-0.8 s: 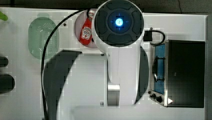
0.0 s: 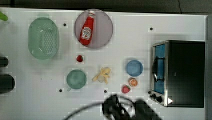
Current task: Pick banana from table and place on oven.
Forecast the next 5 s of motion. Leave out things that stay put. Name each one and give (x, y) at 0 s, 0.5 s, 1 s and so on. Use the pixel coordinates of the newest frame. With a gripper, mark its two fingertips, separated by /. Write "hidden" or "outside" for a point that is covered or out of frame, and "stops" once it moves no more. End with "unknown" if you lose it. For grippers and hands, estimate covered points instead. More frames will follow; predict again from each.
peeled yellow banana: (102, 75) (102, 75) (102, 75) hidden hidden hidden hidden hidden hidden (153, 65) (175, 66)
gripper: outside/(114, 101) (121, 84)/(107, 70) (113, 82)/(102, 71) (112, 74)/(101, 64) (108, 83)/(98, 74) (103, 79)/(98, 74) (102, 74)/(98, 70) (107, 68)/(103, 63) (111, 69)/(105, 61) (135, 67)/(129, 59) (176, 71)/(170, 65)

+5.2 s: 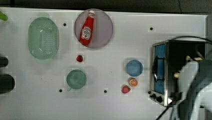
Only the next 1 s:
gripper: (195, 76)/(189, 70) (209, 87)/(202, 80) (205, 86)/(189, 74)

